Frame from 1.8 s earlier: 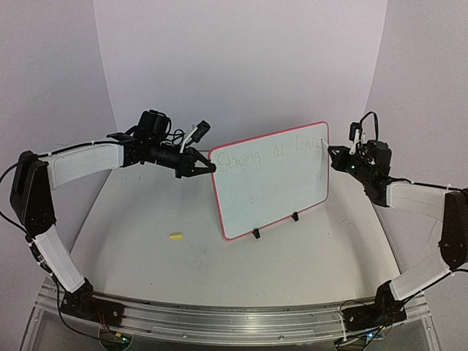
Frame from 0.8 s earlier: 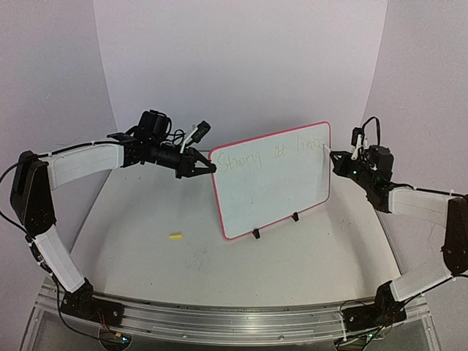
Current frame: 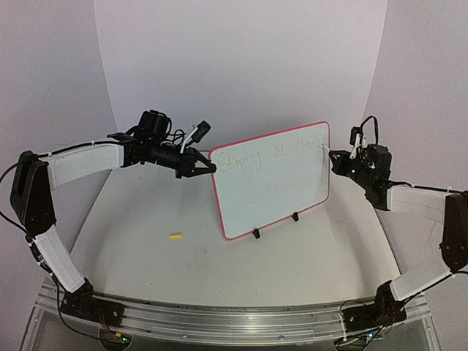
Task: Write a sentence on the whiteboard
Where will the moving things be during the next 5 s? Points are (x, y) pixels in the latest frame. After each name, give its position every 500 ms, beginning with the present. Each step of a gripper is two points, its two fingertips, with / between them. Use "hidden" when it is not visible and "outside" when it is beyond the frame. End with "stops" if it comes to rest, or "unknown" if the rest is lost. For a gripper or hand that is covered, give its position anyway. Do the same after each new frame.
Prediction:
white marker pen: (331, 153) (333, 151) (336, 145) (331, 149) (331, 154) (332, 155) (336, 153) (345, 146) (320, 163) (280, 184) (252, 195)
right gripper: (328, 154)/(330, 151) (331, 153)/(333, 149) (333, 147)/(335, 143) (329, 151)/(330, 147) (329, 155)/(330, 152) (330, 156)/(331, 153) (334, 155)/(336, 151) (343, 148)/(344, 145) (317, 165)/(318, 161) (277, 185)/(278, 182) (249, 196)/(249, 192)

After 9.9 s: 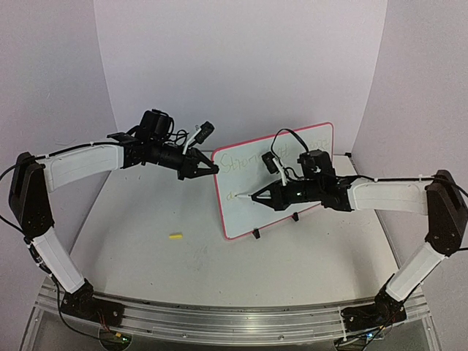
white marker pen: (253, 197) (255, 187) (256, 191) (257, 200) (261, 196) (263, 193) (260, 193) (259, 193) (262, 197) stops
right gripper: (251, 198)/(251, 195) (253, 189)/(253, 186) (254, 193)/(254, 189) (255, 202)/(255, 198) (259, 198)/(259, 195) (261, 195)/(261, 191) (258, 195)/(258, 191) (257, 195)/(257, 191) (260, 199)/(260, 195) (261, 197)/(261, 193) (263, 198)/(264, 194)

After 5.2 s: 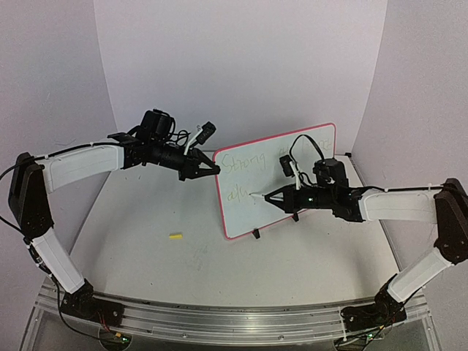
white marker pen: (266, 197) (268, 190) (271, 186) (274, 189) (273, 189) (270, 193) (271, 192) (272, 192) (273, 191) (273, 191) (277, 185)
right gripper: (264, 199)/(265, 195) (266, 192)/(266, 188) (268, 188)/(268, 184) (272, 191)/(272, 187) (271, 192)/(271, 188) (268, 194)/(269, 191) (269, 194)/(269, 190) (270, 194)/(270, 190) (271, 193)/(271, 189) (271, 193)/(271, 189) (275, 187)/(275, 184)

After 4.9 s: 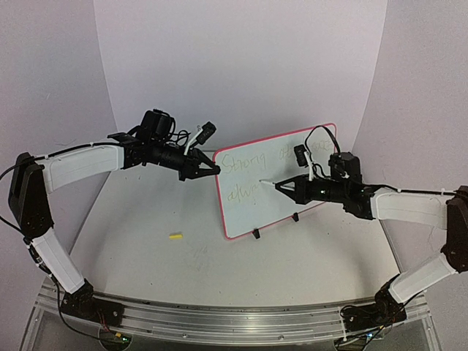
white marker pen: (277, 185) (276, 186) (278, 194) (281, 190) (281, 187) (278, 195) (278, 196) (283, 185) (287, 181) (287, 185) (285, 189)
right gripper: (275, 187)/(275, 184) (274, 188)/(274, 185) (276, 196)/(276, 192) (278, 192)/(279, 188) (279, 189)/(280, 186) (276, 197)/(276, 193) (276, 198)/(276, 194) (281, 188)/(282, 184) (285, 183)/(286, 180) (284, 187)/(285, 183) (282, 191)/(283, 187)

